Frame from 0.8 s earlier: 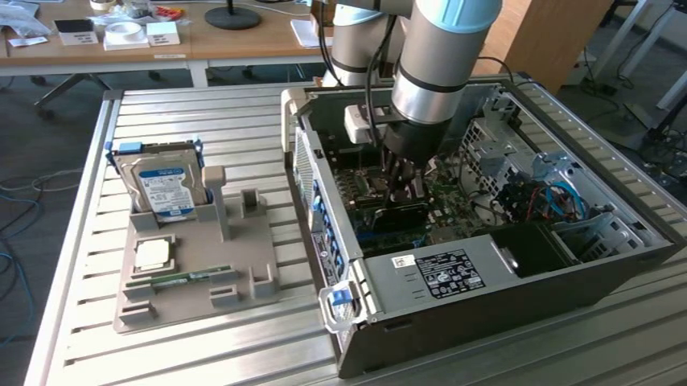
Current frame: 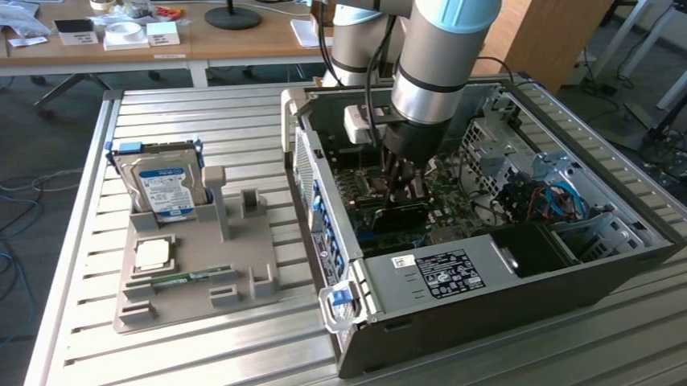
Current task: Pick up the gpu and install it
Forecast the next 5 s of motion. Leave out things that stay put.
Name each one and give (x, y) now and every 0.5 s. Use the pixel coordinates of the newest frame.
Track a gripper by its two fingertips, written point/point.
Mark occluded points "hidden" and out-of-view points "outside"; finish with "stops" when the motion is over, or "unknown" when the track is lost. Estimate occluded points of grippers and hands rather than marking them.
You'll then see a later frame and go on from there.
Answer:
gripper: (390, 205)/(390, 206) (389, 206)/(389, 206) (389, 206)/(389, 206) (389, 206)/(389, 206) (389, 206)/(389, 206) (389, 205)/(389, 206) (390, 202)/(390, 202) (392, 197)/(392, 197) (394, 190)/(394, 190) (397, 182)/(397, 183) (399, 178)/(399, 178)

